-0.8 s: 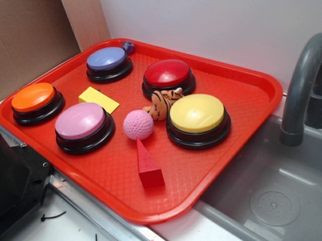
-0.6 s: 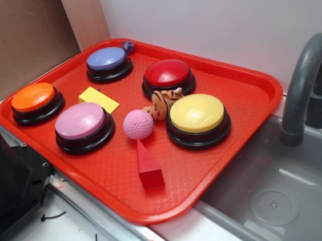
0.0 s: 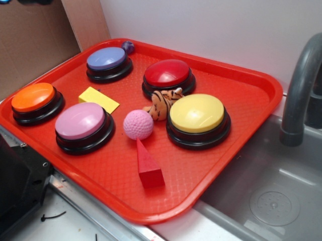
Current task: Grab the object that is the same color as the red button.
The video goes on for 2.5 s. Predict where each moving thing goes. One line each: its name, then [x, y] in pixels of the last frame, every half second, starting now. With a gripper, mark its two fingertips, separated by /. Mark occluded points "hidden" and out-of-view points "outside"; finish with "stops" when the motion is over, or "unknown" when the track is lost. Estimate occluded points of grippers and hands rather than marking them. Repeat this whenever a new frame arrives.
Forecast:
red wedge block: [149, 167] [149, 167] [149, 167] [149, 167] [149, 167] [144, 171]
robot's right gripper: outside [69, 56]/[115, 43] [103, 126]/[154, 122] [123, 159]/[174, 159] [137, 178]/[184, 180] [141, 182]/[168, 183]

